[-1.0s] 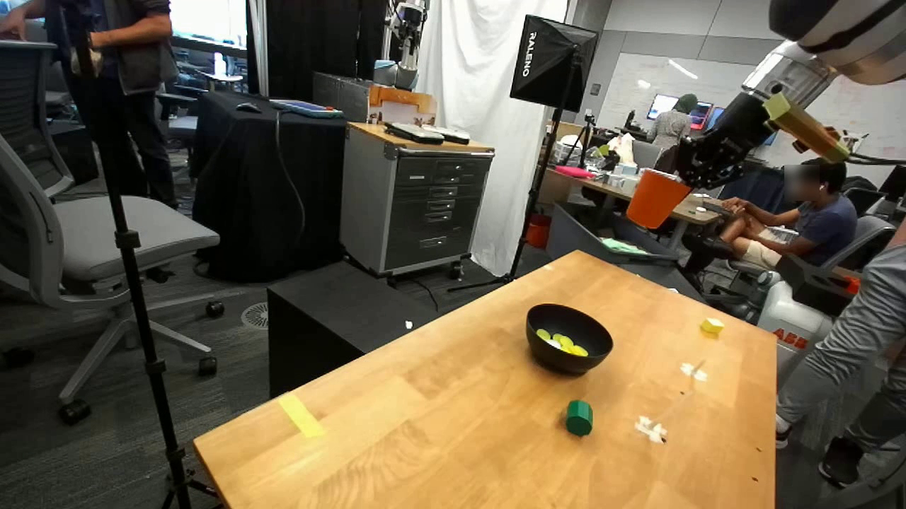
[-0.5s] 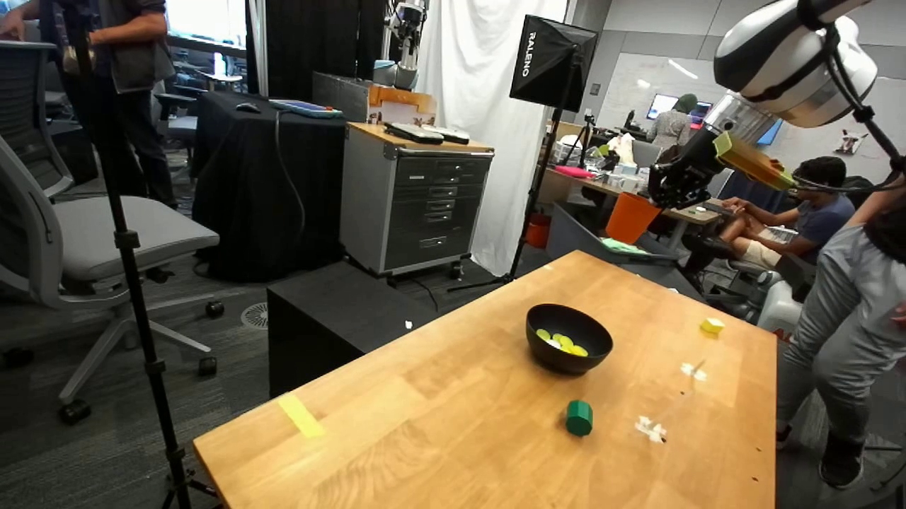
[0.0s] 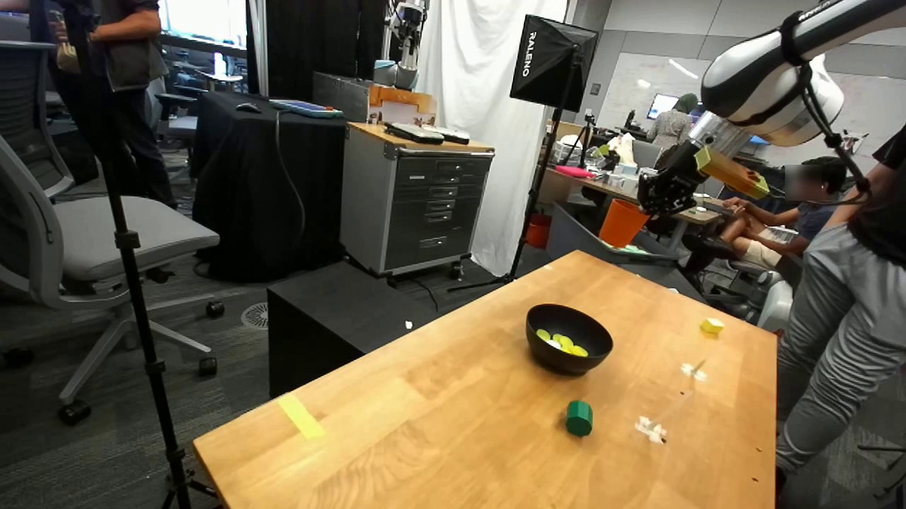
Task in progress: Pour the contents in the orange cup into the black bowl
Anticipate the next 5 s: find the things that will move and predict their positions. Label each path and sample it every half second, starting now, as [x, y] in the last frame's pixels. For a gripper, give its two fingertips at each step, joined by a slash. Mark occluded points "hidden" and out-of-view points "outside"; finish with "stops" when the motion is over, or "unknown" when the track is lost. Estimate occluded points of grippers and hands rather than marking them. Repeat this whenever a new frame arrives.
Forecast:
orange cup: [621, 223] [612, 244] [613, 251] [613, 270] [612, 287] [607, 300] stops
gripper: [640, 225]/[638, 224] [628, 244]/[626, 244] [629, 251]/[627, 250] [628, 269]/[626, 269] [627, 286]/[625, 285] [621, 300]/[619, 300] [625, 306]/[613, 304] [626, 281]/[598, 277] [629, 218]/[601, 213] [629, 185]/[612, 182] [704, 162]/[710, 161]

